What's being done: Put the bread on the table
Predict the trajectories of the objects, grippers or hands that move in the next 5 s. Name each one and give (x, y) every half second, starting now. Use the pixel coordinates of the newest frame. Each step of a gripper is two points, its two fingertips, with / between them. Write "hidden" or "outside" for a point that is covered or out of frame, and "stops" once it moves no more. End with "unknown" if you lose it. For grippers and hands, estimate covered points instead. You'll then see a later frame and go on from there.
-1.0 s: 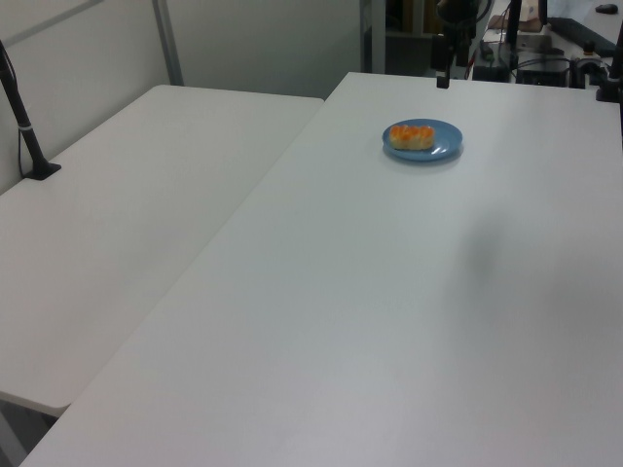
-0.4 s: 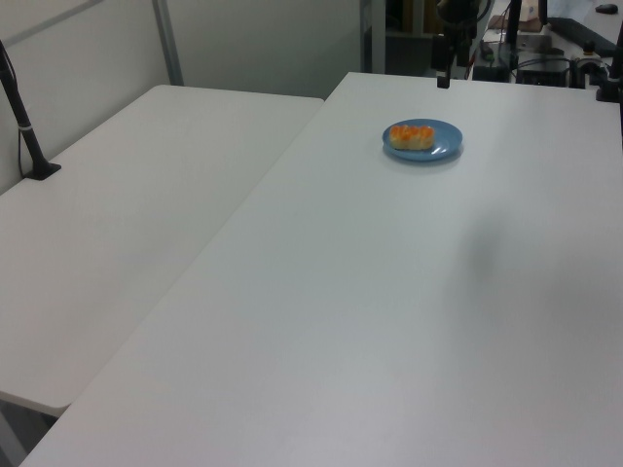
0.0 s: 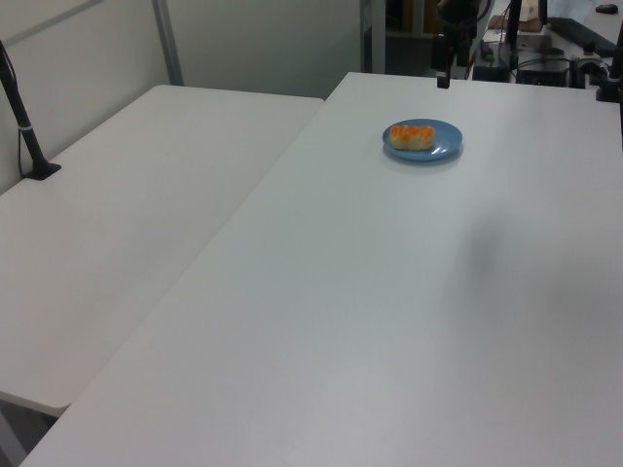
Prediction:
golden bread loaf: (412, 137) (412, 137) (412, 137) (412, 137) (412, 137) (412, 137) (411, 135) (409, 126) (393, 139) (379, 182) (382, 197)
gripper: (462, 67)/(444, 88) (461, 70)/(445, 91) (457, 73)/(447, 93) (448, 87)/(437, 105) (428, 110)/(416, 128) (421, 126)/(409, 145) (417, 133)/(408, 147) (411, 127)/(406, 135) (397, 135)/(393, 144) (381, 180)/(376, 191) (391, 165)/(379, 188)

